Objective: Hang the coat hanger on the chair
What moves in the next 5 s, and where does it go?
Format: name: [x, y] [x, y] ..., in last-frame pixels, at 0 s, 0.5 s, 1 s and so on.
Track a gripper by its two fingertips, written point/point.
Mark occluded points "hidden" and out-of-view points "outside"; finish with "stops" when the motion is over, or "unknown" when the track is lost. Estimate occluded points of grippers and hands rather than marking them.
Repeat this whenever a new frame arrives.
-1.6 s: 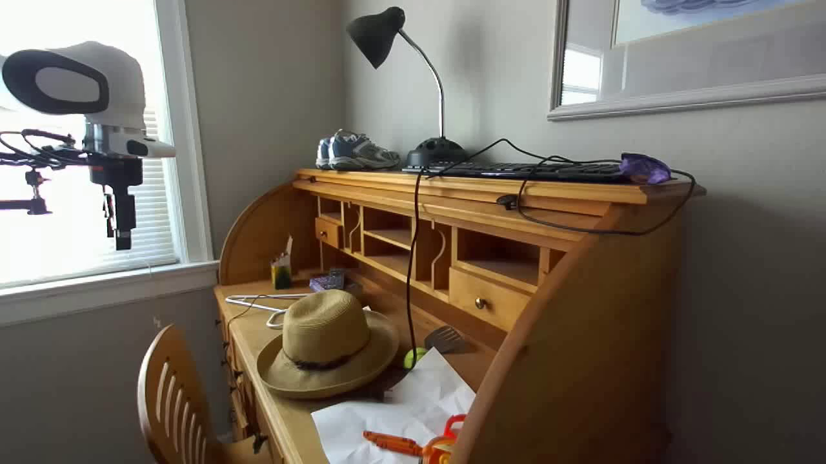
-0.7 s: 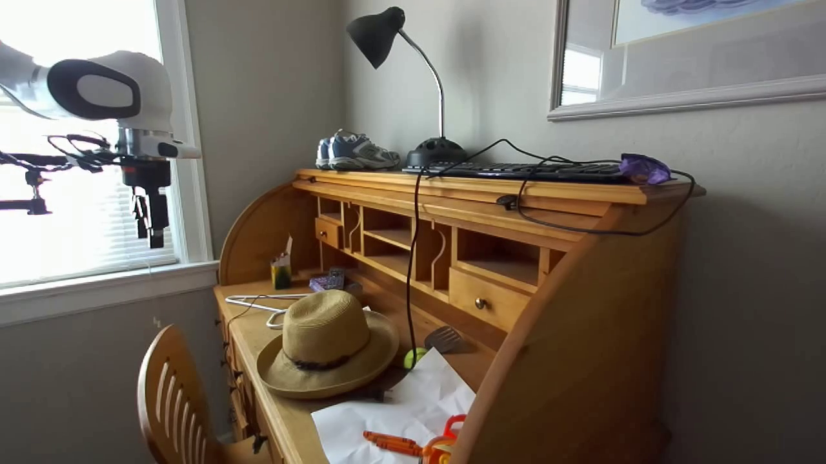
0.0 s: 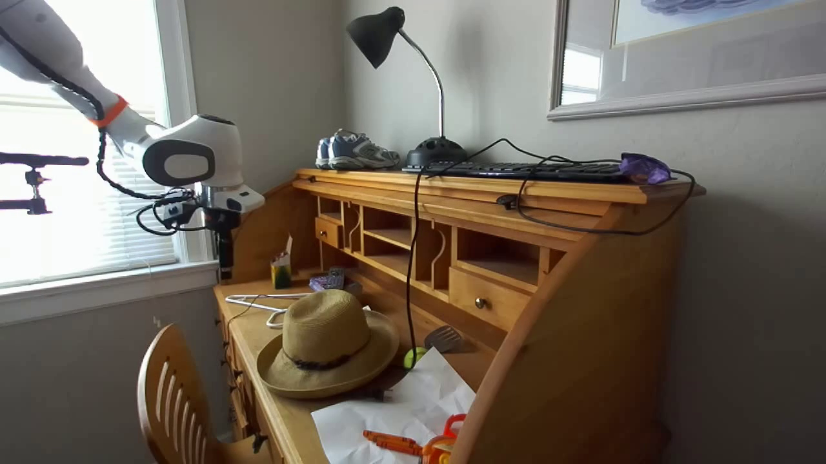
white coat hanger: [288, 304] [288, 304] [288, 304] [288, 304] [288, 304] [288, 304] [288, 304] [286, 304] [281, 300] [273, 292] [260, 286]
gripper: [228, 278]/[224, 261] [251, 296]/[253, 276] [253, 296]/[255, 276] [256, 313]/[260, 294] [266, 327]/[270, 309] [271, 330]/[275, 315] [274, 327]/[275, 321] [275, 331]/[276, 325] [279, 326]/[280, 324] [273, 310]/[273, 308] [263, 309]/[263, 307]

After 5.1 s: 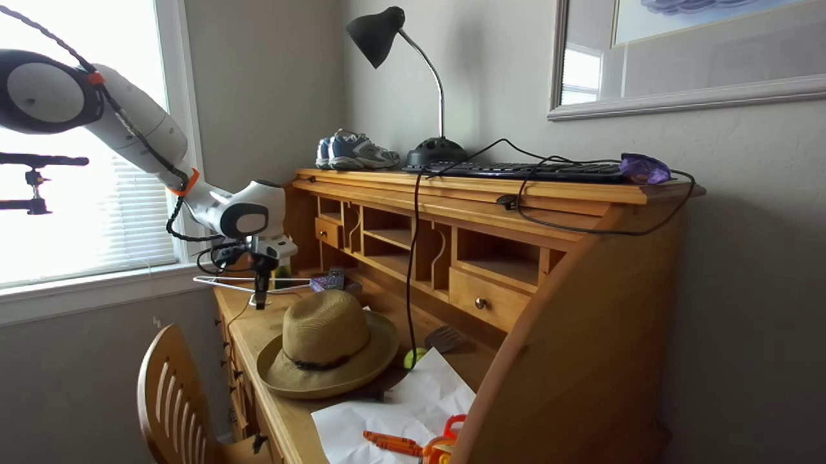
gripper: [262, 309]/[262, 307] [264, 313]/[264, 311] [262, 316]/[262, 313] [260, 313]/[260, 310] [258, 314]/[258, 311] [262, 312]/[260, 302] [264, 297]/[260, 281] [263, 300]/[259, 292] [260, 301]/[258, 298] [257, 299]/[253, 294] [260, 304]/[257, 300]

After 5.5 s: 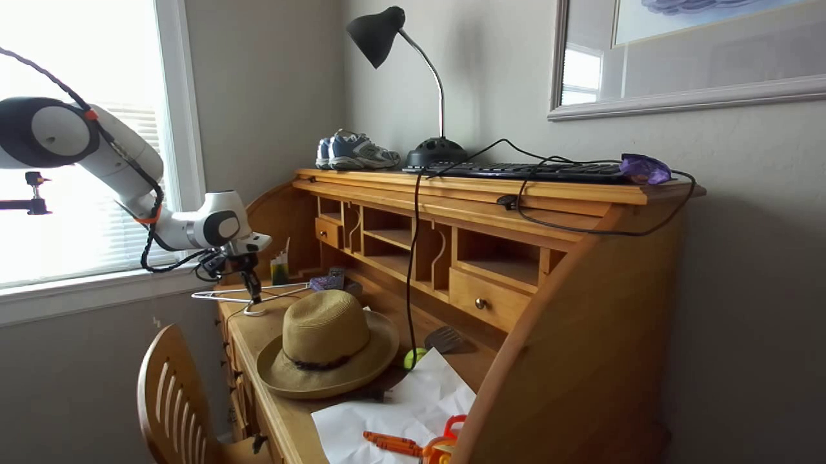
thin black cable: [239, 311] [238, 306] [242, 305] [259, 327] [266, 330] stops
gripper: [259, 302]/[259, 302] [261, 296]/[261, 296] [269, 294]/[269, 293] [290, 320]/[290, 320] [286, 327]/[286, 326] [249, 289]/[249, 279] [231, 286]/[236, 272] [237, 304]/[247, 290] [234, 309]/[244, 295] [234, 310]/[247, 296] [239, 316]/[255, 302]

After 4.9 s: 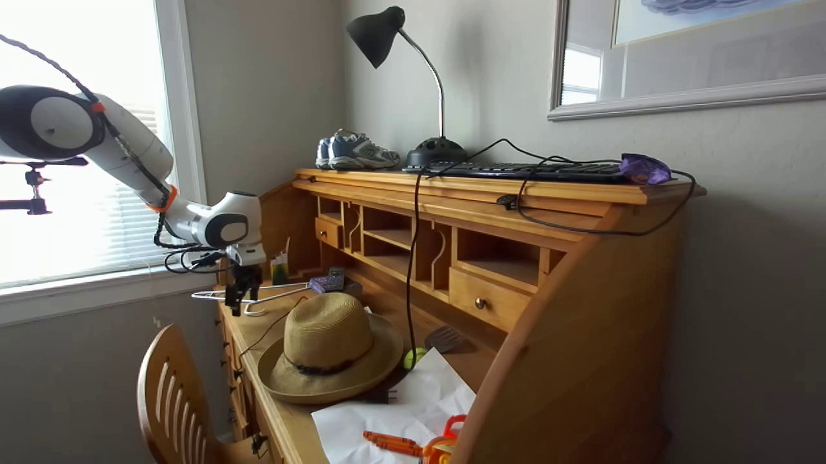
white coat hanger: [253, 295] [253, 295] [253, 295] [249, 295] [240, 296] [239, 296] [225, 293] [196, 292] [171, 299] [166, 310] [157, 317]
gripper: [239, 315]/[255, 301] [241, 316]/[254, 305] [245, 317]/[253, 310] [250, 315]/[253, 313] [251, 315]/[253, 313] [252, 314]/[254, 312] [236, 310]/[239, 309] [200, 301]/[203, 300] [169, 304]/[173, 304] [161, 315]/[165, 315] [147, 326]/[151, 326]

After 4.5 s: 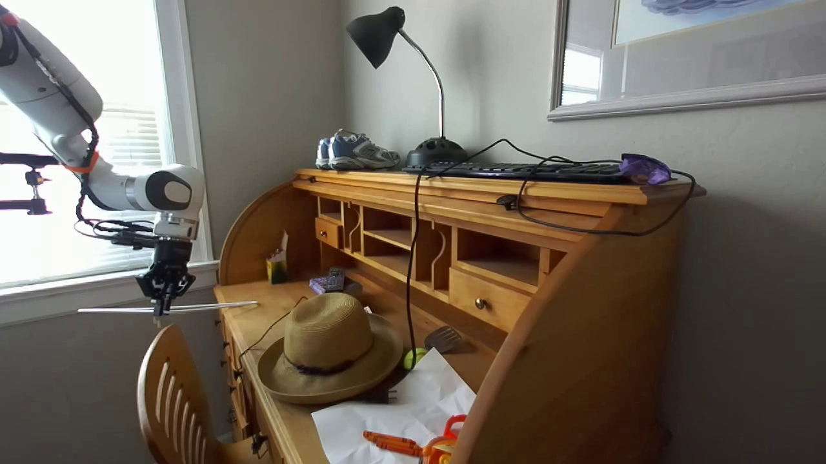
white coat hanger: [167, 309] [157, 316] [148, 324] [151, 327] [136, 334] [118, 343] [104, 351] [104, 368] [118, 394] [144, 420] [146, 424]
gripper: [161, 315]/[166, 314] [148, 325]/[152, 325] [137, 331]/[142, 331] [163, 324]/[167, 324] [169, 322]/[172, 322] [165, 328]/[167, 327] [160, 336]/[162, 336] [157, 342]/[158, 342] [154, 342]/[159, 342] [149, 336]/[162, 334] [156, 304]/[171, 293]

